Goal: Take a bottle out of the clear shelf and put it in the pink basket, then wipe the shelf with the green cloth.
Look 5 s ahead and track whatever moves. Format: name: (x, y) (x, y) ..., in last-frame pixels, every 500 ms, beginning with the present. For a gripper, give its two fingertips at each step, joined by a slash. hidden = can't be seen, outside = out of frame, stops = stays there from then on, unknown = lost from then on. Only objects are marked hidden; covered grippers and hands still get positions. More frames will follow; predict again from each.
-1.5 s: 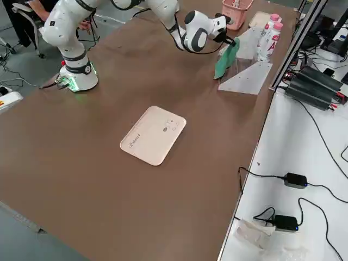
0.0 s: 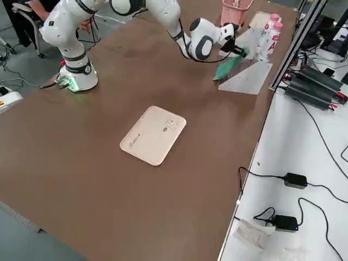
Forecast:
green cloth: (230, 65) (230, 65) (229, 62) (229, 56) (230, 56) (230, 58) (228, 64) (226, 70) (208, 76) (190, 82) (173, 88)
robot's right gripper: (245, 56)/(245, 55) (245, 56)/(245, 56) (243, 46)/(242, 46) (242, 41)/(242, 41) (243, 38)/(242, 38) (250, 55)/(249, 55) (250, 58)/(249, 58) (237, 53)/(237, 53) (216, 53)/(216, 52) (201, 59)/(201, 59) (182, 70)/(182, 70)

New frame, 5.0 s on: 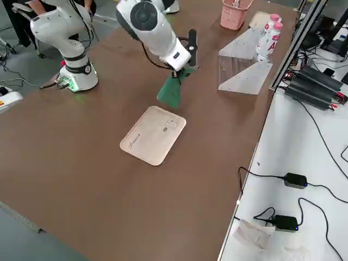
green cloth: (173, 88) (161, 106) (153, 120) (149, 129) (147, 136) (144, 143) (143, 148) (143, 151) stops
robot's right gripper: (182, 70)/(182, 70) (163, 95)/(163, 94) (156, 104)/(156, 104) (145, 119)/(145, 118) (138, 139)/(138, 138) (138, 152)/(138, 151) (140, 160)/(135, 146) (144, 164)/(137, 144) (165, 142)/(159, 122) (177, 94)/(182, 77) (170, 39)/(182, 26)

